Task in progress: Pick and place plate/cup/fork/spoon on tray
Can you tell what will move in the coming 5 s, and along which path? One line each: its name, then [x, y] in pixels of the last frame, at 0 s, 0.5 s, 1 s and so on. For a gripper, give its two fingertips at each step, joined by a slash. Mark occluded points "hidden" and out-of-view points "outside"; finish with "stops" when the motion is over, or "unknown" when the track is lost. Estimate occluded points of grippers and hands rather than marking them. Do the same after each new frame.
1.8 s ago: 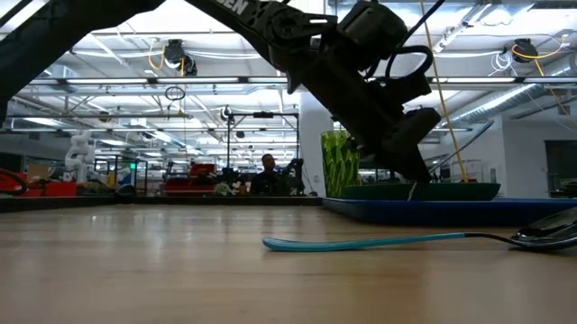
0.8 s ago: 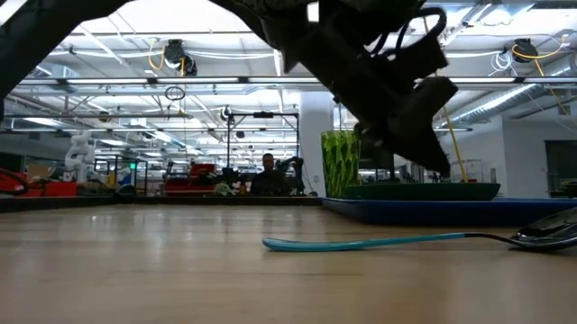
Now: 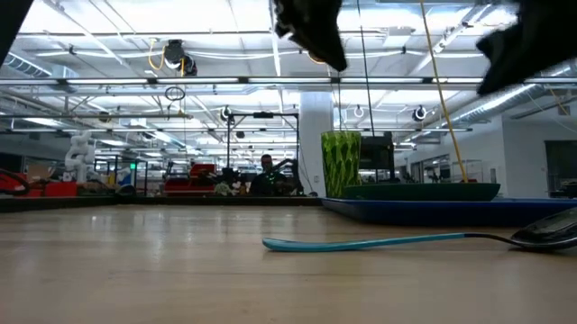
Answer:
left gripper: [343, 69]/[337, 69] [321, 121]/[317, 120] [314, 132]/[311, 130] [318, 117]/[314, 115] [321, 113]/[317, 111] [323, 112]/[319, 110] [325, 111]/[322, 109] [326, 111]/[323, 109] [338, 98]/[333, 97] [350, 85]/[344, 85] [362, 72]/[354, 73]
right gripper: [478, 91]/[482, 94] [506, 167]/[514, 170] [521, 199]/[532, 201] [521, 203]/[533, 205] [517, 202]/[529, 204] [512, 201]/[524, 203] [522, 202]/[534, 204] [526, 202]/[537, 205] [510, 182]/[520, 185] [495, 162]/[503, 166] [480, 142]/[486, 146]

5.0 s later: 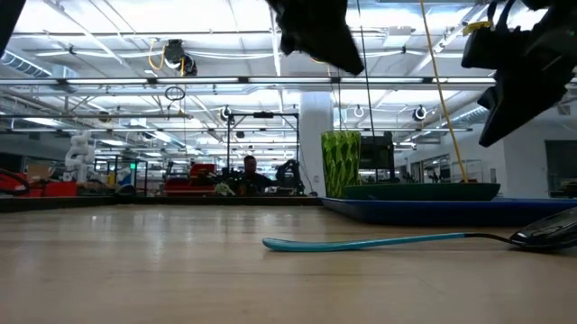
spoon with teal handle: [435, 236] [435, 236] [435, 236] [435, 236] [434, 227] [431, 202] hidden hidden hidden hidden hidden
left gripper: [362, 72]/[354, 73] [432, 103]/[416, 108] [488, 146]/[462, 153] [482, 225]/[451, 222] [469, 240]/[456, 235] [442, 213]/[433, 210] outside outside outside outside outside
right gripper: [480, 142]/[486, 146] [469, 110]/[475, 114] [459, 85]/[466, 88] [458, 84]/[464, 88] [459, 82]/[465, 86] [446, 77]/[452, 81] [427, 66]/[433, 68] [423, 46]/[432, 47] [415, 32]/[423, 33] [413, 23]/[422, 25] [415, 32]/[424, 34]

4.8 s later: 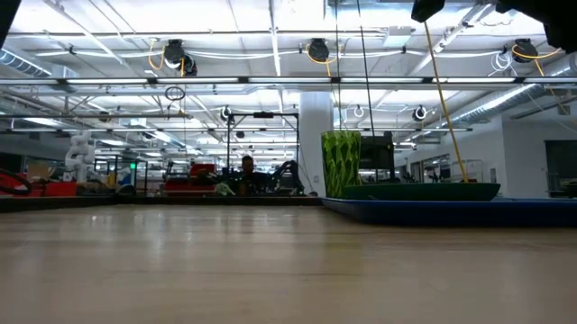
spoon with teal handle: hidden hidden [410, 19] [409, 26] [407, 33] [403, 36] [412, 20] hidden hidden hidden hidden
right gripper: [412, 17]/[421, 21] [420, 53]/[428, 55] [419, 71]/[427, 72] [405, 61]/[412, 64] [391, 52]/[396, 56] [383, 44]/[388, 49] [410, 34]/[416, 37] [442, 28]/[451, 30] [436, 40]/[445, 42] [430, 47]/[439, 49] [431, 47]/[440, 49]

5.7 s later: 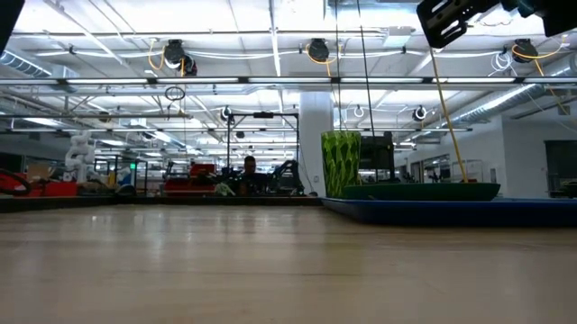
spoon with teal handle: [525, 7] [480, 16] [435, 25] [435, 24] [435, 22] [394, 36] [412, 108] [430, 136] [449, 163] [467, 191] [469, 198]
left gripper: outside outside outside outside [401, 5]/[393, 8] [307, 59]/[298, 63] [279, 67]/[270, 69] [279, 66]/[270, 69] stops
right gripper: [431, 46]/[440, 48] [418, 38]/[424, 41] [406, 30]/[408, 34] [410, 26]/[413, 31] [414, 22]/[417, 28] [401, 67]/[406, 71] [437, 132]/[443, 136] [459, 154]/[466, 158] [481, 177]/[489, 180] [503, 199]/[512, 202] [507, 201]/[518, 203]

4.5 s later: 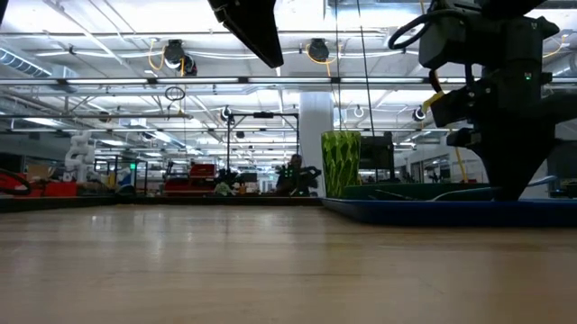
left gripper: [281, 65]/[272, 67] [283, 64]/[274, 67] [286, 63]/[277, 66] [286, 63]/[277, 66] [293, 46]/[285, 50] [292, 32]/[285, 36] [259, 34]/[254, 38] [229, 58]/[225, 62] [227, 66]/[222, 70] [224, 74]/[220, 79] [221, 70]/[216, 74]
right gripper: [503, 199]/[512, 202] [507, 201]/[518, 203] [509, 202]/[521, 204] [504, 202]/[524, 205] [466, 124]/[484, 142] [438, 55]/[452, 84] [447, 35]/[448, 58] [452, 49]/[449, 73] [450, 58]/[450, 74] [448, 67]/[450, 74] [451, 68]/[454, 73]

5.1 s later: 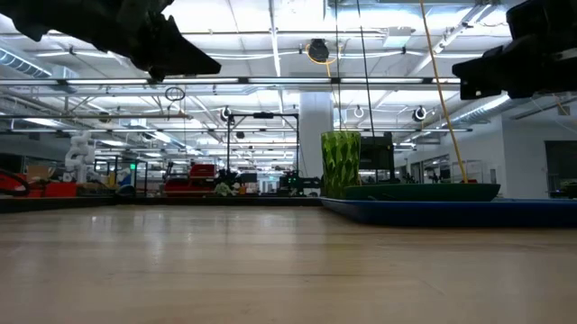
left gripper: [220, 67]/[215, 72] [217, 73]/[214, 77] [193, 103]/[188, 108] [161, 103]/[157, 107] [151, 98]/[147, 103] [142, 75]/[138, 79] [137, 74]/[133, 79] [135, 70]/[131, 74] [131, 63]/[128, 67] [137, 69]/[132, 73] [135, 70]/[132, 75]
right gripper: [453, 67]/[455, 72] [456, 64]/[460, 68] [461, 63]/[463, 67] [467, 57]/[471, 61] [466, 62]/[470, 67] stops

